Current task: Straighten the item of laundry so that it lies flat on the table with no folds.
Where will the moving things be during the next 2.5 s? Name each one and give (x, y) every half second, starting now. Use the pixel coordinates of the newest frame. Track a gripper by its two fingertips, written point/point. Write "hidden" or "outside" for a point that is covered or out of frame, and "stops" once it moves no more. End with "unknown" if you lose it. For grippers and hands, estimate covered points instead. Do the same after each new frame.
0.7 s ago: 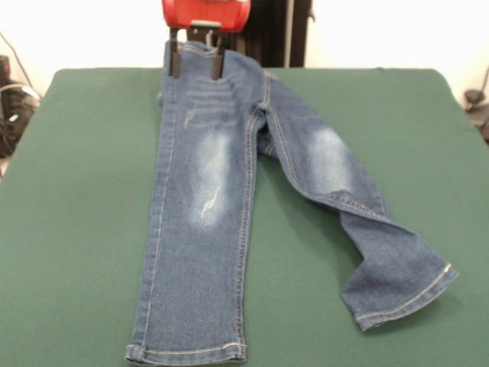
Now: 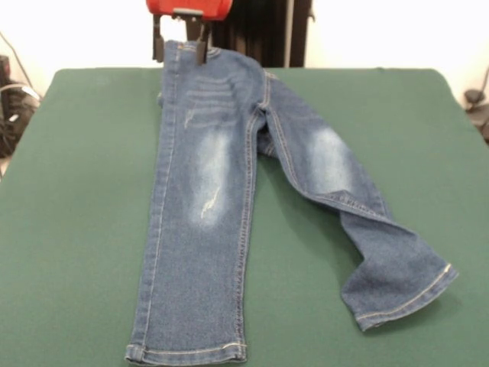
gripper: (199, 66)/(168, 64) (192, 71)/(161, 68) (187, 72)/(155, 69) (223, 82)/(191, 81) (278, 91)/(248, 92) (301, 100)/(272, 103)

